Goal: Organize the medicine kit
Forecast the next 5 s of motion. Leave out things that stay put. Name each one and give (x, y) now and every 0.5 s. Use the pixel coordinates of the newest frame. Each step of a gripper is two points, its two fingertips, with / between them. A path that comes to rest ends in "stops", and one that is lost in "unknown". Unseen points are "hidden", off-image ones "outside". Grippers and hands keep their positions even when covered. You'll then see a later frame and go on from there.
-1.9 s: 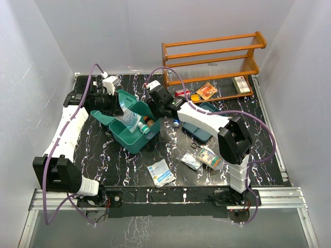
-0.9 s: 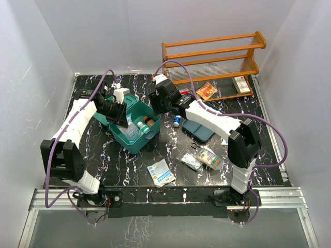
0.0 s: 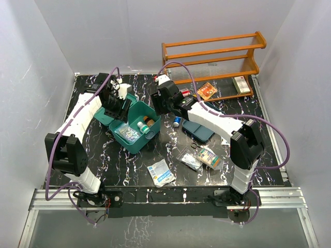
robot's left gripper: (119, 119)/(127, 122) (127, 120)/(133, 121) (124, 125)/(127, 126) (125, 130)/(127, 130) (130, 135)/(131, 135) (125, 123)/(128, 123) (123, 124)/(124, 124) (124, 132)/(124, 132) (123, 128)/(124, 128) (125, 106)/(127, 106) (124, 93)/(134, 92)
robot's right gripper: (156, 109)/(166, 105) (162, 104)/(173, 103) (168, 102)/(178, 101) (170, 102)/(179, 102) (170, 102)/(180, 101) (171, 102)/(180, 101) (171, 102)/(181, 101) (172, 102)/(182, 102) (174, 103)/(185, 103) (182, 104)/(197, 102) (181, 112)/(194, 110)

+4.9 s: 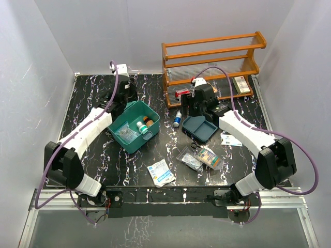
white and blue gauze packet: (161, 173) (161, 173) (161, 173) (162, 175) (162, 163) (162, 147) (162, 131) (159, 114) (154, 112) (148, 116) (143, 119)
robot's left gripper: (125, 93)/(133, 92) (118, 99)/(128, 97) (95, 95)/(107, 92) (91, 95)/(104, 92) (93, 97)/(105, 94) (93, 98)/(105, 94) (108, 95)/(124, 93) (137, 101)/(149, 101) (140, 102)/(147, 97) (141, 107)/(147, 101) (140, 108)/(140, 108)
robot's right gripper: (181, 111)/(195, 109) (168, 133)/(181, 130) (147, 165)/(156, 159) (149, 173)/(154, 168) (151, 175)/(156, 170) (151, 170)/(152, 169) (154, 130)/(155, 130) (154, 107)/(155, 107) (151, 106)/(152, 106) (144, 108)/(145, 107) (140, 113)/(143, 111)

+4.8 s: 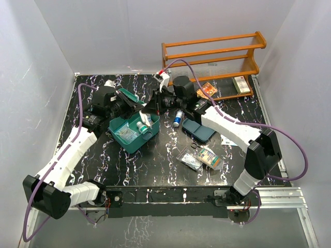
white and blue gauze packet: (146, 118) (137, 122) (132, 124) (131, 123) (129, 126) (127, 131) (128, 135) stops
robot's left gripper: (142, 107)/(142, 106) (131, 110)/(132, 109) (127, 112)/(127, 112) (113, 113)/(120, 105) (95, 100)/(104, 93) (95, 98)/(105, 91) (95, 98)/(106, 90) (95, 96)/(106, 89) (100, 95)/(114, 89) (102, 97)/(122, 93) (116, 101)/(134, 99)
robot's right gripper: (141, 111)/(142, 110) (135, 119)/(143, 114) (126, 121)/(133, 117) (129, 120)/(131, 119) (128, 124)/(129, 123) (125, 130)/(127, 129) (125, 135)/(131, 132) (128, 127)/(134, 124) (135, 119)/(141, 117) (174, 117)/(186, 117) (195, 143)/(209, 146)

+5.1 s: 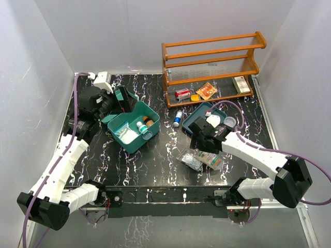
bag of orange and green bandages: (209, 158) (209, 159) (210, 159) (200, 144) (173, 113) (158, 108) (155, 108) (149, 108) (138, 111) (128, 120) (129, 125)
robot's left gripper: (118, 101)/(136, 99) (121, 101)/(138, 100) (121, 101)/(138, 100) (125, 102)/(141, 100) (144, 102)/(155, 97) (150, 104)/(158, 97) (152, 104)/(156, 100) (150, 102)/(151, 101) (129, 106)/(131, 105) (124, 118)/(126, 117) (128, 120)/(129, 121)
robot's right gripper: (195, 147)/(210, 150) (196, 156)/(208, 156) (200, 154)/(203, 154) (191, 138)/(193, 138) (168, 113)/(170, 113) (155, 109)/(156, 108) (153, 110)/(154, 109) (148, 113)/(157, 108) (160, 98)/(172, 97) (163, 100)/(174, 100) (164, 104)/(175, 103)

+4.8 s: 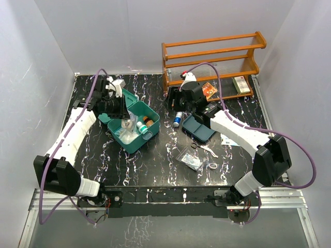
bag of orange and green bandages: (129, 122) (128, 129) (127, 134) stops
robot's left gripper: (128, 117)/(129, 117) (131, 127)/(132, 128) (128, 130)/(130, 131) (119, 119)/(127, 123) (127, 124)/(131, 126) (127, 130)/(129, 131) (127, 133)/(129, 134) (127, 131)/(130, 132) (126, 105)/(134, 107) (118, 92)/(137, 91) (118, 98)/(136, 96)
robot's right gripper: (164, 103)/(175, 103) (164, 105)/(174, 105) (165, 105)/(175, 104) (166, 105)/(177, 103) (169, 105)/(180, 104) (171, 107)/(182, 107) (172, 108)/(183, 107) (174, 111)/(185, 111) (181, 123)/(193, 124) (188, 146)/(201, 147) (184, 159)/(194, 159)

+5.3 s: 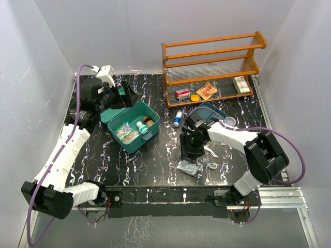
clear zip bag of white sachets: (187, 165) (186, 165) (186, 165) (183, 162) (180, 152) (172, 126) (160, 107) (155, 109) (147, 112) (135, 118) (130, 128)
robot's left gripper: (122, 98)/(139, 96) (126, 98)/(142, 97) (127, 98)/(143, 97) (128, 98)/(143, 98) (128, 98)/(144, 98) (140, 106)/(152, 105) (148, 109)/(154, 107) (151, 107)/(152, 107) (145, 107)/(145, 107) (131, 121)/(131, 121) (130, 128)/(130, 129)
robot's right gripper: (182, 159)/(191, 159) (187, 157)/(199, 156) (191, 168)/(201, 168) (190, 166)/(194, 166) (188, 155)/(190, 155) (179, 126)/(181, 126) (165, 112)/(167, 111) (162, 112)/(164, 112) (163, 112)/(172, 111) (170, 114)/(179, 113) (170, 116)/(179, 115)

